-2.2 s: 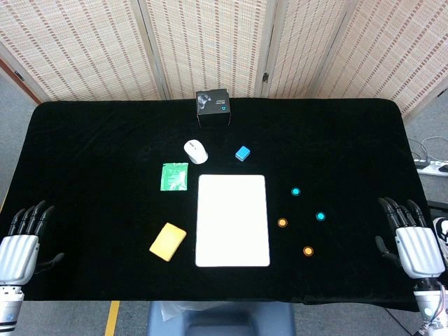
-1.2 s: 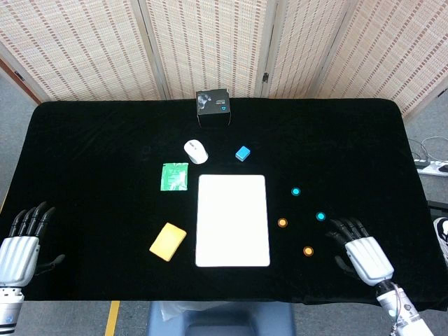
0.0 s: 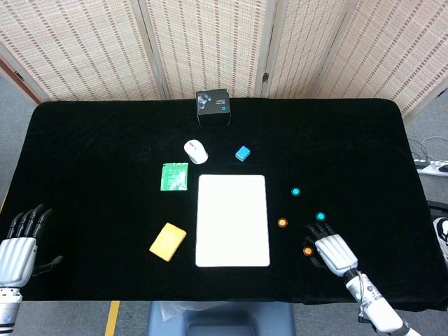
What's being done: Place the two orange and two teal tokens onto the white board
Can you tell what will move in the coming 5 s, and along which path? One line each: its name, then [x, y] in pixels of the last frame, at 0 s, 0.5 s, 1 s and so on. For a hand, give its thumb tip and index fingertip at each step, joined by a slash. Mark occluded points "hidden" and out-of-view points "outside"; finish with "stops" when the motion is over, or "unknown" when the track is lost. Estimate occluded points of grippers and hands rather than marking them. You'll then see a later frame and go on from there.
orange round token: [308, 251] [308, 251] [308, 251] [308, 251] [296, 247] [253, 243] [228, 245] [224, 246] stops
right robot hand: [311, 258]/[303, 244] [312, 256]/[305, 244] [312, 256]/[306, 245] [311, 256]/[305, 245] [299, 252]/[293, 241] [258, 248]/[248, 237] [241, 243]/[226, 227] [268, 231]/[255, 214] [284, 227]/[275, 212] [285, 228]/[277, 216] [285, 227]/[278, 215]

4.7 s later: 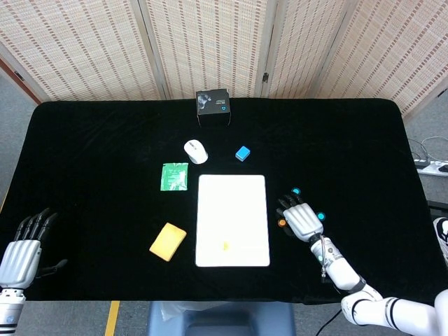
orange round token: [282, 223] [282, 221] [256, 233] [237, 245] stops
teal round token: [321, 216] [321, 216] [321, 216] [321, 216] [321, 216] hidden hidden [321, 216] [320, 216] [312, 213] [256, 211]
right robot hand: [285, 228]/[278, 216] [286, 226]/[279, 214] [259, 239]/[250, 228] [241, 250]/[231, 241] [249, 245]/[230, 224] [298, 224]/[289, 209] [316, 222]/[310, 209] [323, 223]/[318, 211] [322, 222]/[317, 210] [314, 219]/[310, 207] [258, 217]/[251, 207]

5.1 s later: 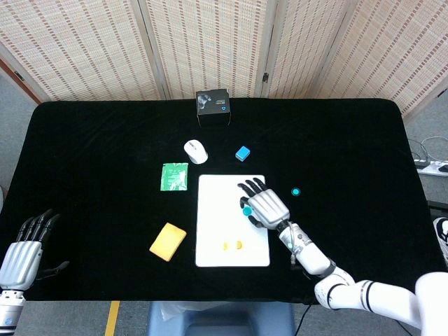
teal round token: [247, 211] [224, 211] stops
teal round token: [295, 191] [295, 191] [295, 191] hidden [295, 191] [295, 191] [291, 192] [267, 199] [244, 209] [236, 213] [234, 214]
right robot hand: [250, 217]/[242, 207] [226, 216]/[218, 207] [240, 206]/[227, 186] [288, 194]/[281, 178] [298, 198]/[293, 186] [298, 197]/[293, 186] [292, 198]/[288, 187] [269, 206]/[263, 195] [247, 215]/[239, 204] [239, 218]/[229, 205] [254, 207]/[241, 186]

